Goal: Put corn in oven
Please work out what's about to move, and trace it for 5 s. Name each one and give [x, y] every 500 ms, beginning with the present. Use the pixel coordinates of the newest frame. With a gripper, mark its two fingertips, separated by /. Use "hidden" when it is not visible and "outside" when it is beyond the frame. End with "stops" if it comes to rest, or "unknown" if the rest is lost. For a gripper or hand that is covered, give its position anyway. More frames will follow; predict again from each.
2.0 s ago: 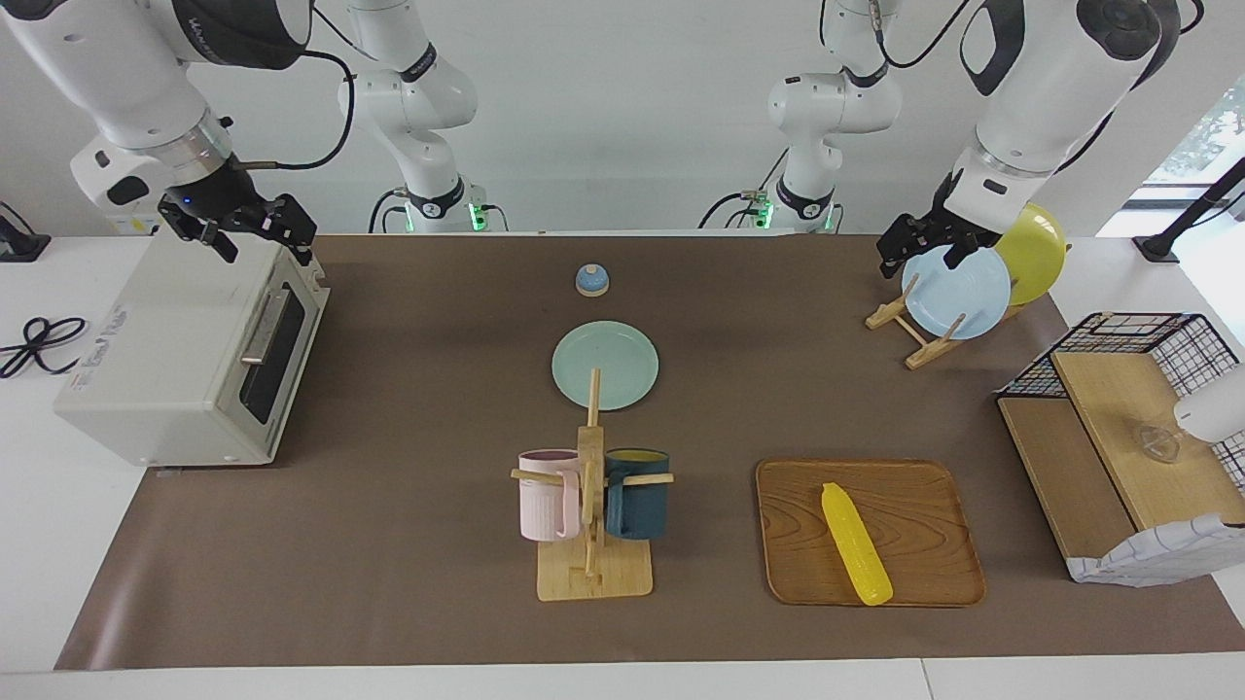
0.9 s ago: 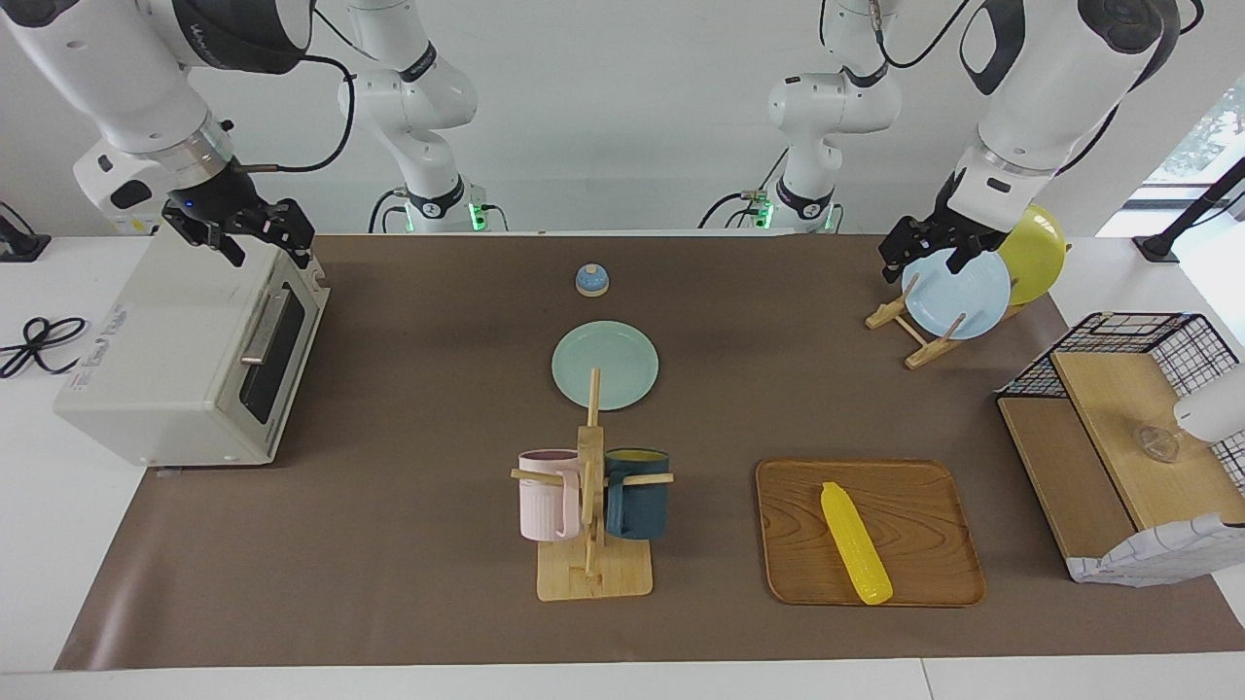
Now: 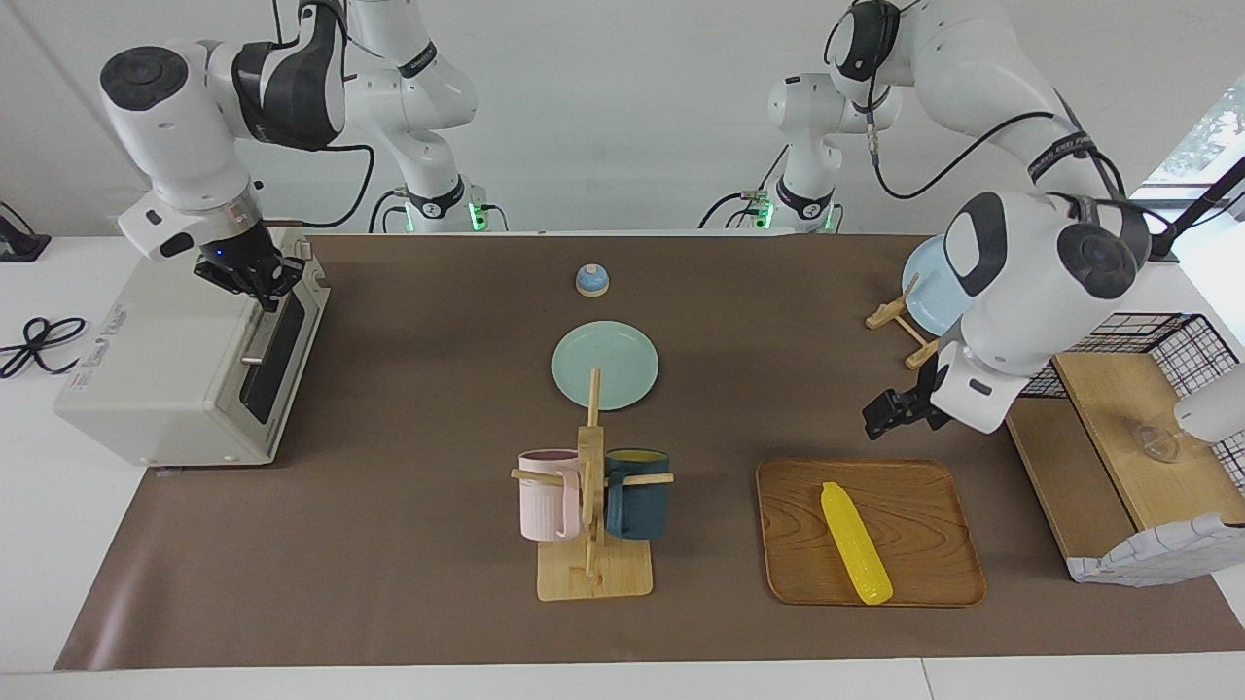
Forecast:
yellow corn cob: [856, 544] [856, 544] [856, 544] [857, 543] [865, 513] [819, 409] [701, 358] [630, 343] [609, 350] [599, 360] [594, 362]
oven door with glass window: [276, 354] [276, 354] [276, 354] [290, 358] [313, 369] [331, 378] [339, 382] stops
robot's left gripper: [877, 433]/[934, 423] [838, 523]/[893, 514] [835, 543]/[890, 534] [845, 550]/[879, 545] [849, 536]/[878, 531] [828, 419]/[858, 411] [677, 360]/[706, 354] [610, 342]/[639, 342] [591, 353]/[618, 354] [581, 353]/[625, 356] [618, 352]/[670, 350]
robot's right gripper: [269, 307]/[270, 307] [254, 321]/[255, 322] [261, 326]/[261, 326] [299, 333]/[300, 333] [354, 357]/[354, 357] [383, 378]/[383, 378] [392, 388]/[392, 388] [405, 390]/[405, 390] [425, 387]/[441, 385] [402, 366]/[455, 358] [409, 364]/[462, 356]

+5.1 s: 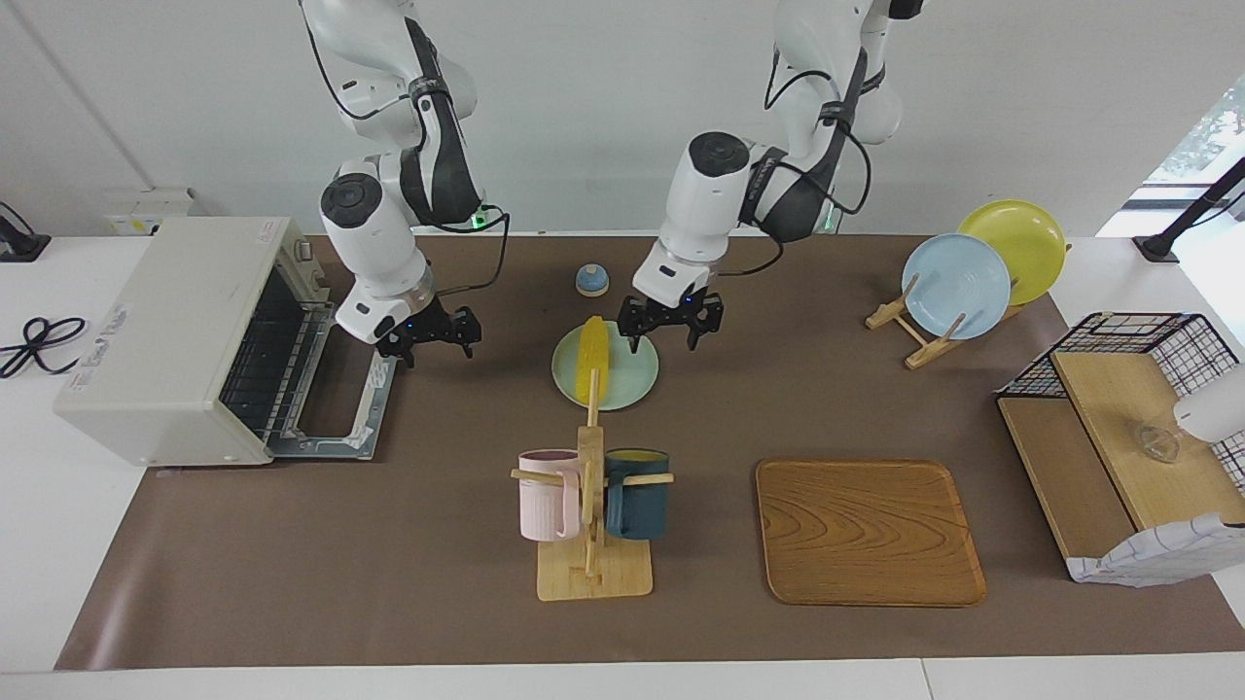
yellow corn cob: [593, 362] [593, 362] [593, 362] [593, 362] [593, 362] [572, 363] [480, 366] [351, 366] [286, 365] [276, 362] [290, 361]
light green plate: [605, 366] [605, 366] [605, 366] [605, 366] [605, 366] [585, 366] [498, 369] [371, 372] [305, 370] [286, 365] [287, 364]
robot's left gripper: [637, 350]/[690, 346] [797, 343]/[853, 335] [875, 305]/[932, 295] [869, 274]/[927, 268] stops
robot's right gripper: [414, 364]/[468, 355] [462, 358]/[516, 346] [601, 342]/[657, 335] [646, 373]/[696, 369] [648, 366]/[668, 364] [642, 361]/[644, 361] [553, 360]/[554, 360] [419, 356]/[420, 356] [347, 353]/[349, 353] [341, 350]/[343, 349] [338, 351]/[358, 348]

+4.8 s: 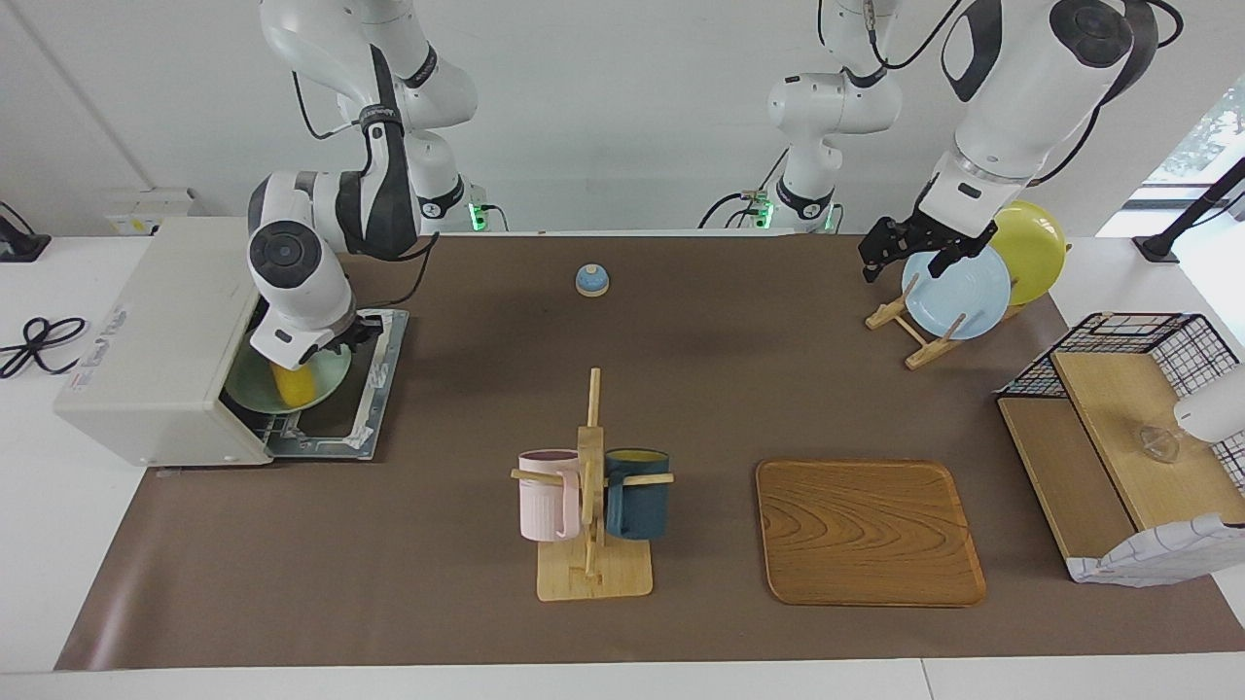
yellow corn cob: [286, 362] [296, 360] [296, 360] [296, 360] [296, 360] [272, 353] [253, 358] stops
light green plate: [286, 364] [288, 364] [288, 364] [288, 364] [288, 364] [265, 358] [242, 362] stops
oven door with glass window: [342, 383] [342, 383] [342, 383] [342, 383] [342, 383] [319, 371] [281, 356] stops
robot's right gripper: [337, 350]/[351, 348] [354, 351]/[377, 346] [401, 375]/[402, 375] [406, 374]/[407, 374] [398, 377]/[399, 377] [369, 356]/[370, 356] [277, 324]/[278, 323] [256, 302]/[256, 301] [244, 282]/[284, 274] [259, 284]/[332, 274] [252, 285]/[326, 277]

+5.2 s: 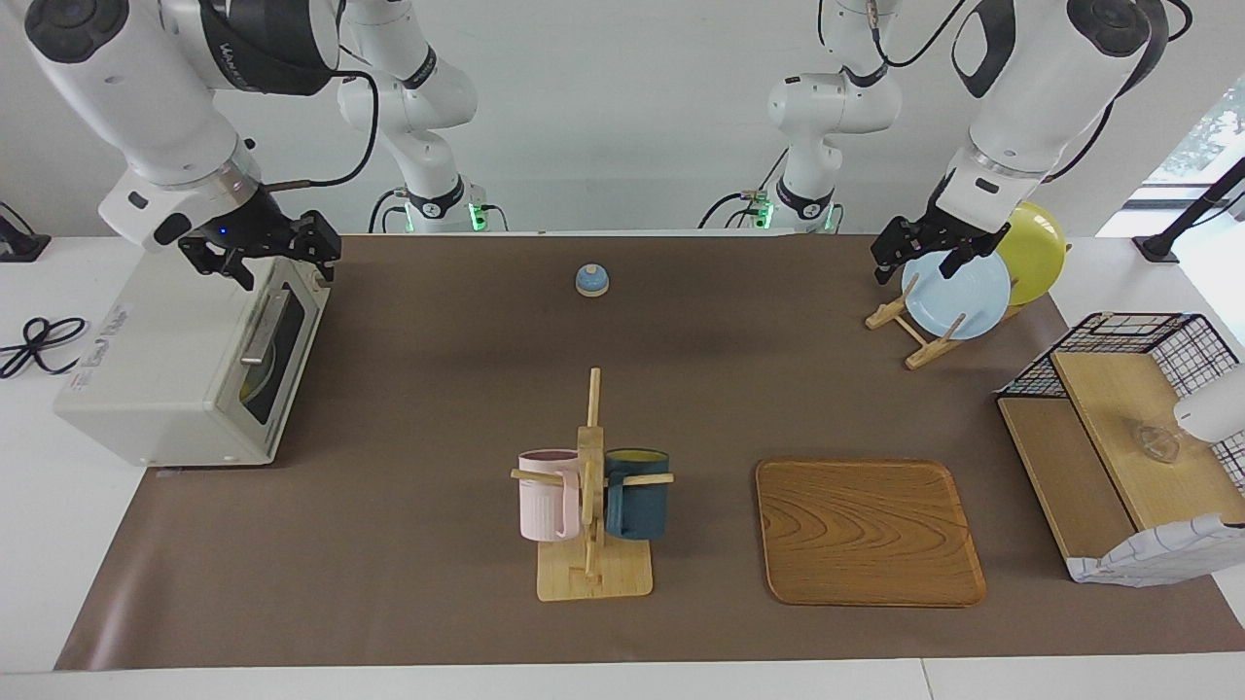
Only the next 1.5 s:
robot's right gripper: [251, 283]/[325, 275] [245, 272]/[319, 265] [239, 267]/[313, 261] [236, 255]/[309, 249]

